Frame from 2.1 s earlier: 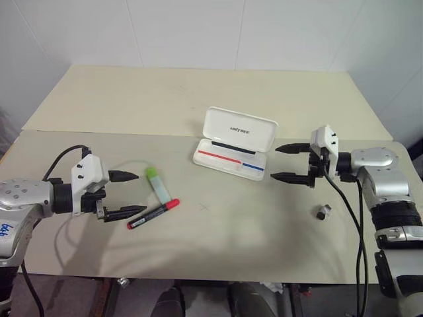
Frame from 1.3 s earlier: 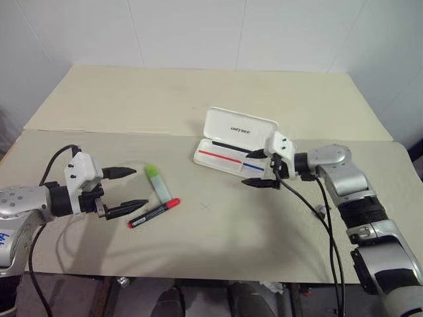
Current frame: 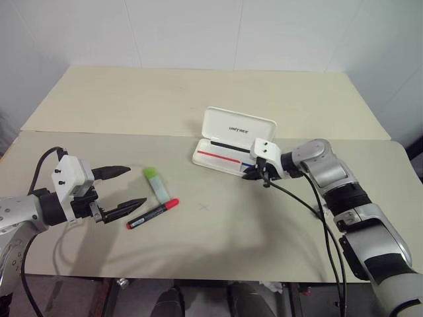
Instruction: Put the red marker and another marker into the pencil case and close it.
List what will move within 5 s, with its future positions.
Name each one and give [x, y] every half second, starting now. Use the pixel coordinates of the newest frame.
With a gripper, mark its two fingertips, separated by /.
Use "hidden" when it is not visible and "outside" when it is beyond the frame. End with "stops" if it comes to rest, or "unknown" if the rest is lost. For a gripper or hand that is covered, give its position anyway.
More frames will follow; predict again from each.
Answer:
white pencil case: [235, 143] [222, 121] [218, 166] [217, 183] stops
left gripper: [131, 169]/[147, 199] [137, 165]/[151, 195] [141, 167]/[155, 197] [143, 170]/[157, 200] [146, 171]/[159, 202] [148, 170]/[161, 201] [147, 172]/[160, 201] [141, 193]/[157, 219] [145, 211]/[158, 234] [145, 216]/[153, 231] [144, 216]/[148, 223]
right gripper: [243, 171]/[242, 177] [234, 157]/[231, 164] [243, 195]/[243, 201] [242, 212]/[242, 218] [239, 210]/[242, 224] [239, 197]/[244, 230] [242, 188]/[248, 223] [253, 158]/[252, 192] [254, 159]/[252, 190] [256, 157]/[254, 189] [259, 156]/[256, 187]

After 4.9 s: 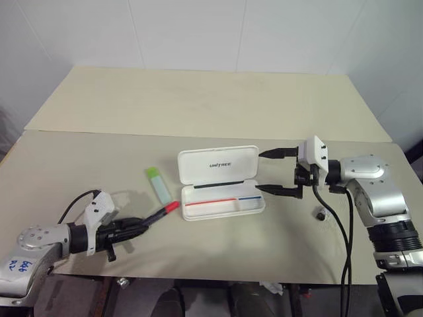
white pencil case: [220, 182] [220, 182] [220, 182] [225, 182] [233, 180] stops
black marker with red cap: [154, 217] [160, 192] [194, 170] [213, 179] [227, 174] [230, 181] [229, 184] stops
left gripper: [144, 221]/[149, 227] [150, 195]/[153, 204] [180, 168]/[184, 178] [206, 176]/[208, 185] [219, 170]/[223, 179] [219, 177]/[223, 186] [218, 179]/[222, 188] [225, 174]/[228, 194] [214, 161]/[221, 190] [180, 156]/[197, 177] [157, 171]/[181, 176]
right gripper: [258, 155]/[255, 187] [265, 157]/[261, 187] [283, 157]/[280, 186] [282, 168]/[280, 197] [280, 168]/[277, 197] [279, 169]/[276, 197] [279, 168]/[275, 196] [279, 168]/[274, 196] [278, 168]/[274, 196] [279, 166]/[275, 194] [280, 161]/[276, 188]

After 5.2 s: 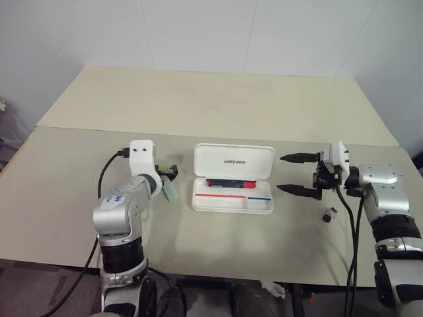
pale highlighter with green cap: [165, 184] [164, 183] [156, 177] [143, 151] [179, 170] [202, 193] [197, 202] [196, 200] [210, 191] [216, 193] [220, 195]
left gripper: [148, 177]/[175, 176] [151, 180]/[173, 179] [151, 171]/[163, 172] [144, 139]/[157, 143] [187, 155]/[196, 166] [213, 179]/[219, 193] [209, 191]/[212, 205] [210, 191]/[210, 205] [223, 183]/[224, 196] [229, 186]/[229, 199] [233, 188]/[234, 201]
right gripper: [280, 158]/[276, 186] [280, 158]/[276, 187] [280, 157]/[276, 185] [282, 156]/[278, 183] [292, 157]/[288, 185] [299, 163]/[297, 191] [299, 171]/[299, 200] [294, 175]/[294, 205] [290, 177]/[290, 208] [289, 178]/[287, 208] [288, 179]/[286, 209]

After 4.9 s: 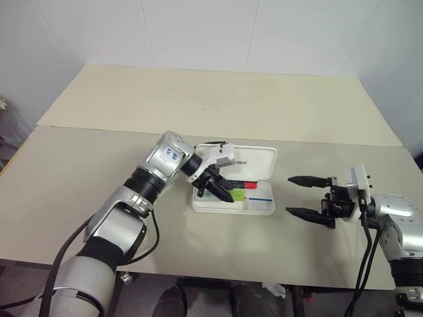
small black and grey eraser: hidden hidden hidden [329, 215] [329, 215] [329, 215] [328, 215] [328, 215] [324, 207] [299, 188] [257, 184]
left gripper: [233, 188]/[233, 201] [236, 183]/[237, 202] [239, 176]/[240, 202] [222, 177]/[224, 211] [202, 175]/[204, 210] [190, 180]/[190, 216] [172, 186]/[168, 225] [172, 186]/[169, 225] [172, 182]/[170, 221] [172, 181]/[171, 220] [170, 186]/[171, 224]
right gripper: [288, 179]/[286, 209] [288, 179]/[285, 208] [289, 178]/[284, 207] [326, 170]/[307, 190] [344, 188]/[320, 203] [346, 203]/[319, 214] [339, 209]/[311, 215] [333, 207]/[314, 211] [319, 201]/[314, 203] [292, 182]/[289, 186] [248, 180]/[247, 187]

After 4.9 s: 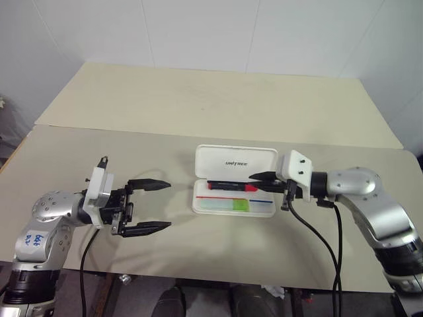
white pencil case: [233, 179] [233, 179] [233, 179] [233, 179] [233, 179] [233, 179] [233, 179] [235, 179] [236, 191] [234, 194] [233, 195]
small black and grey eraser: [258, 181] [254, 195] [255, 204] [258, 205] [258, 205] [258, 205] [258, 205] [258, 205] [258, 205] [258, 205] hidden
left gripper: [171, 185]/[171, 223] [166, 190]/[169, 228] [165, 188]/[169, 227] [164, 182]/[169, 220] [143, 141]/[153, 167] [152, 144]/[153, 147] [176, 137]/[176, 140] [200, 147]/[200, 151] [213, 164]/[214, 166] [224, 178]/[224, 181] [222, 190]/[222, 193]
right gripper: [249, 177]/[248, 184] [245, 192]/[245, 199] [240, 198]/[241, 209] [250, 175]/[250, 206] [265, 175]/[266, 205] [268, 164]/[266, 194] [270, 164]/[266, 193] [284, 164]/[281, 194] [303, 155]/[299, 184] [323, 135]/[318, 160] [323, 135]/[318, 160]

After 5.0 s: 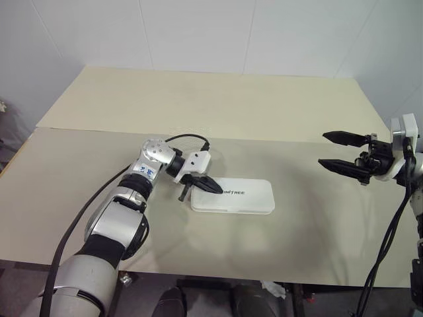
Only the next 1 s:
left gripper: [222, 190]/[222, 193] [214, 166]/[214, 169] [181, 160]/[184, 181]
right gripper: [323, 135]/[318, 160] [315, 141]/[312, 168] [301, 144]/[300, 170]

